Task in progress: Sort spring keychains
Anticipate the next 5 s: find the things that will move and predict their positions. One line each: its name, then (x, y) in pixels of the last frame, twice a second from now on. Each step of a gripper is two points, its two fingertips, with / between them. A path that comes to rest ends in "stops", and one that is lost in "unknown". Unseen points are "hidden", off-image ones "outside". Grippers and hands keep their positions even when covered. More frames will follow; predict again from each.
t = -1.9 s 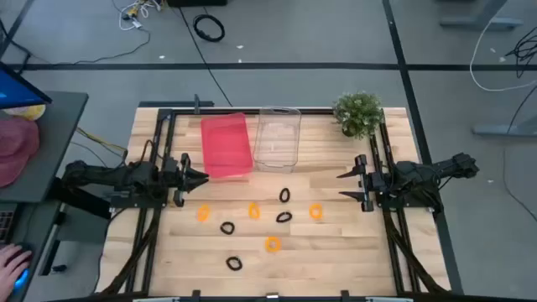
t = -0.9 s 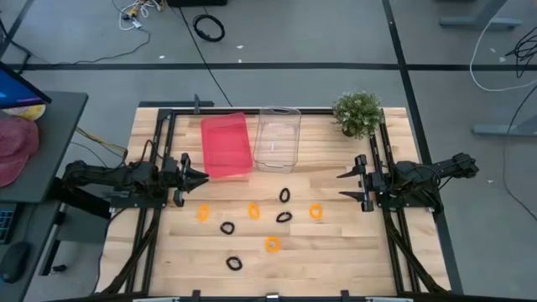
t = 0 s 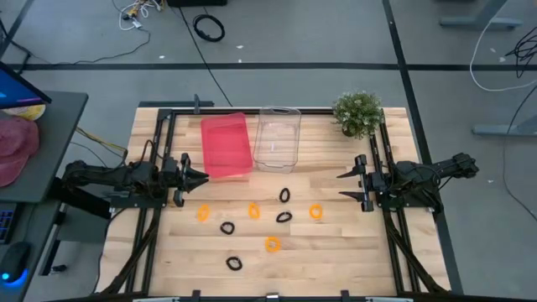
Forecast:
robot's right gripper: (339, 192)/(337, 178) (339, 192)/(337, 178) (339, 192)/(337, 178) (339, 192)/(337, 178) (339, 192)/(337, 178) (339, 192)/(337, 178) (376, 169)/(373, 153) (392, 162)/(387, 146) (393, 152)/(381, 139) (316, 178)/(315, 163) (321, 200)/(319, 186)

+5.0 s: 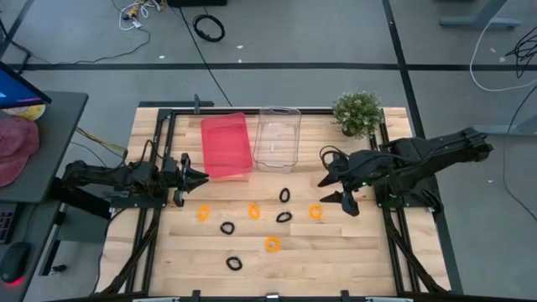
orange spring keychain: (315, 211) (315, 211) (315, 211) (315, 211) (315, 211) (315, 211) (315, 211) (318, 212) (292, 173) (278, 143) (280, 132)
robot's right gripper: (321, 200)/(319, 186) (325, 206)/(324, 193) (325, 210)/(324, 198) (320, 212)/(319, 200) (318, 207)/(317, 194) (315, 211)/(314, 199) (315, 212)/(314, 200) (320, 210)/(320, 209) (290, 189)/(290, 189) (281, 131)/(281, 131) (284, 127)/(284, 127)

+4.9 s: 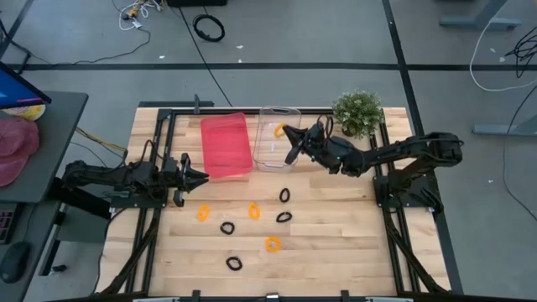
orange spring keychain: (280, 130) (278, 141) (275, 152) (273, 163) stops
robot's right gripper: (284, 126)/(284, 126) (284, 126)/(284, 126) (282, 128)/(286, 126) (281, 130)/(287, 124) (279, 132)/(284, 126) (274, 138)/(278, 130) (269, 171)/(271, 161) (272, 214)/(272, 202) (284, 241)/(283, 230) (284, 252)/(282, 243) (279, 253)/(277, 244)

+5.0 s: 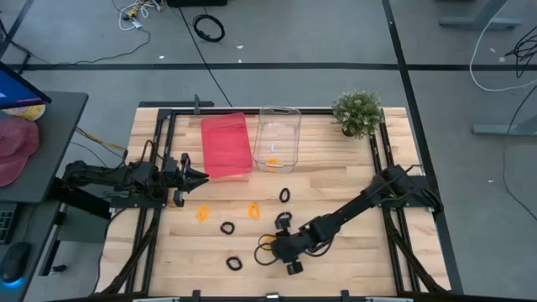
orange spring keychain: (271, 242) (273, 239) (278, 230) (288, 198) (289, 179) (284, 161) (280, 142) (277, 124) (279, 118) (279, 155) (284, 149)
robot's right gripper: (279, 253)/(277, 244) (281, 247)/(280, 246) (279, 233)/(279, 233) (290, 204)/(290, 204) (288, 185)/(289, 185) (285, 163)/(285, 163) (273, 147)/(273, 146) (278, 131)/(278, 131) (280, 124)/(280, 123) (279, 125)/(284, 118) (278, 126)/(284, 117)

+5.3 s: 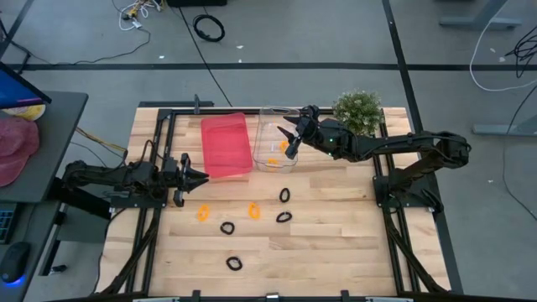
robot's left gripper: (209, 176)/(208, 179) (209, 176)/(208, 179) (209, 176)/(208, 179) (209, 176)/(208, 179) (209, 176)/(208, 179) (208, 174)/(208, 177) (207, 172)/(206, 175) (205, 168)/(204, 171) (203, 185)/(201, 188) (211, 206)/(210, 209) (210, 207)/(211, 210)
robot's right gripper: (278, 126)/(284, 117) (278, 129)/(284, 121) (284, 163)/(284, 152) (318, 180)/(315, 169) (337, 182)/(334, 171) (343, 181)/(341, 170) (339, 188)/(336, 177) stops

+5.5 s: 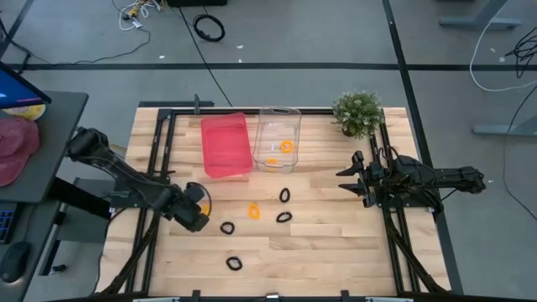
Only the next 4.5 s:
orange spring keychain: (203, 212) hidden hidden hidden hidden hidden hidden hidden hidden (248, 176)
robot's left gripper: (197, 208)/(199, 211) (200, 207)/(202, 209) (202, 208)/(204, 211) (204, 209)/(206, 211) (204, 209)/(206, 211) (206, 210)/(209, 213) (205, 211)/(208, 213) (207, 211)/(207, 212) (223, 190)/(223, 190) (251, 170)/(251, 170)

